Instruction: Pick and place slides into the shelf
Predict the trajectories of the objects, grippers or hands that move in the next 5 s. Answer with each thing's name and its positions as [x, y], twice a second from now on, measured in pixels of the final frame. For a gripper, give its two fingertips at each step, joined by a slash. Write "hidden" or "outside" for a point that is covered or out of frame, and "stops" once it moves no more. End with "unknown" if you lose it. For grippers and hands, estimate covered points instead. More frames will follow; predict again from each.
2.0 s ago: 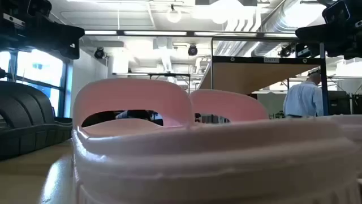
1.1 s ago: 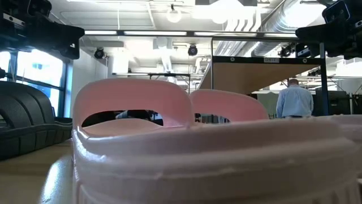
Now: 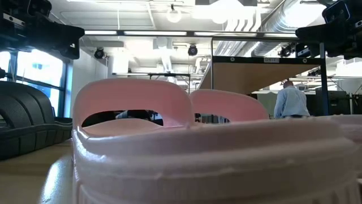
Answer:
robot's left gripper: [84, 33]/[84, 33] [84, 31]/[84, 31] [84, 27]/[84, 27] outside outside [59, 21]/[59, 21] outside [99, 8]/[99, 8] [128, 5]/outside [137, 39]/[111, 37] [144, 82]/[125, 96]
robot's right gripper: [296, 33]/[296, 34] [296, 34]/[296, 34] [301, 8]/[301, 8] [295, 3]/[295, 3] [292, 6]/[292, 6] [292, 6]/[292, 6] [292, 6]/[292, 6] [291, 9]/[291, 9] [289, 13]/[289, 13] [289, 15]/[289, 15] [288, 17]/[288, 17]

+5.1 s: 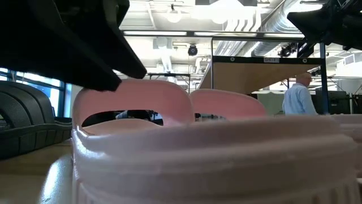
pink slide sandal: [191, 143] [115, 140] [85, 131] [87, 86] [92, 20] hidden hidden hidden hidden [210, 37] [208, 57]
robot's left gripper: [147, 87]/[129, 101] [141, 91]/[132, 108] [137, 103]/[133, 110] [125, 107]/[124, 107] [117, 6]/[117, 6] outside outside outside [214, 9]/[214, 9] [220, 31]/[220, 31] [222, 59]/[222, 59]
robot's right gripper: [288, 17]/[288, 17] [288, 17]/[287, 18] [288, 17]/[288, 17] [288, 18]/[288, 18] [288, 17]/[288, 17] [288, 17]/[288, 17] [288, 17]/[288, 17] [287, 17]/[287, 17] [284, 23]/[284, 23] [282, 32]/[282, 32] [280, 34]/[280, 34]

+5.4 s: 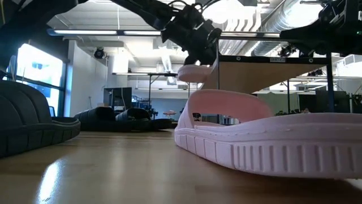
pink slide sandal: [207, 72] [210, 71] [214, 71] [214, 70] [214, 70] [214, 70] [214, 70] [215, 70] [217, 73] [216, 76] [218, 76]
robot's left gripper: [228, 64]/[228, 64] [230, 62]/[229, 64] [231, 61]/[227, 66] [224, 55]/[220, 61] [188, 39]/[187, 36] [178, 51]/[177, 50] [193, 67]/[193, 67] [190, 82]/[190, 82] [189, 82]/[189, 82] [184, 84]/[184, 84] [192, 79]/[192, 79]
robot's right gripper: [280, 35]/[280, 35] [280, 36]/[280, 36] [279, 37]/[279, 37] [279, 37]/[279, 37] [279, 37]/[279, 37] [280, 38]/[280, 38] [279, 45]/[279, 45] stops

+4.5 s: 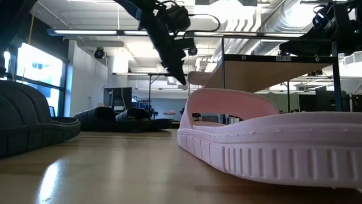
pink slide sandal: [270, 141] [270, 141] [270, 141] [270, 141] [270, 141] [270, 141] [270, 141] [270, 141] [250, 139] [205, 117] [141, 46]
robot's left gripper: [184, 84]/[184, 84] [192, 79]/[192, 79] [183, 81]/[183, 81] [177, 19]/[176, 19] outside [224, 9]/[224, 9] [225, 43]/[219, 47] [219, 83]/[214, 96] [211, 106]/[209, 118] [208, 111]/[208, 112] [181, 56]/[181, 56]

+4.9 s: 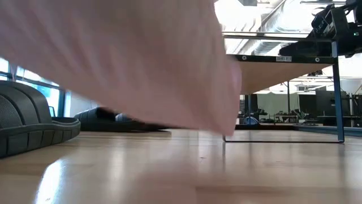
pink slide sandal: [133, 57] [173, 3] hidden hidden [231, 4] [224, 10] [223, 16] [231, 37] [235, 47] [238, 52] [240, 58]
wooden shelf with black metal frame: [268, 82] [268, 82] [268, 82] [268, 82] [268, 82] [268, 82] [268, 82] [268, 82] [270, 81] [273, 81] [275, 81]
robot's left gripper: [188, 76]/[188, 76] outside outside outside outside [230, 1]/[230, 1] [235, 12]/[235, 12] [244, 30]/[244, 30] [248, 44]/[248, 44] [251, 52]/[251, 52] [257, 51]/[255, 55]
robot's right gripper: [279, 52]/[279, 52] [279, 52]/[279, 52] [279, 52]/[279, 52] [280, 49]/[280, 49] [289, 16]/[289, 16] [289, 4]/[288, 7] outside [346, 12]/[346, 12] [342, 13]/[342, 13] stops

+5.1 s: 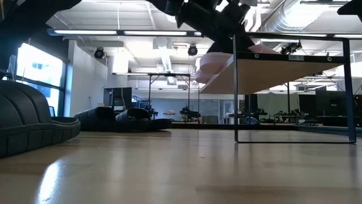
pink slide sandal: [241, 60] [240, 59] [238, 59] [238, 58] [238, 58] [238, 59] [238, 60] [239, 61] [237, 63] [235, 66] [233, 68]
robot's left gripper: [257, 51]/[255, 56] [253, 53]/[248, 61] [235, 30]/[231, 36] outside [201, 44]/[201, 44] [204, 51]/[204, 51] [203, 72]/[203, 72] [206, 72]/[206, 72] [201, 76]/[202, 76] [203, 77]/[203, 77] [199, 80]/[199, 80]
robot's right gripper: [340, 13]/[340, 13] [340, 13]/[340, 13] [339, 12]/[339, 12] [333, 7]/[333, 7] [298, 28]/[298, 28] [282, 25]/[282, 25] [286, 49]/[286, 49] [287, 72]/[287, 72] [287, 73]/[287, 73] [284, 73]/[284, 73] [283, 71]/[283, 71]

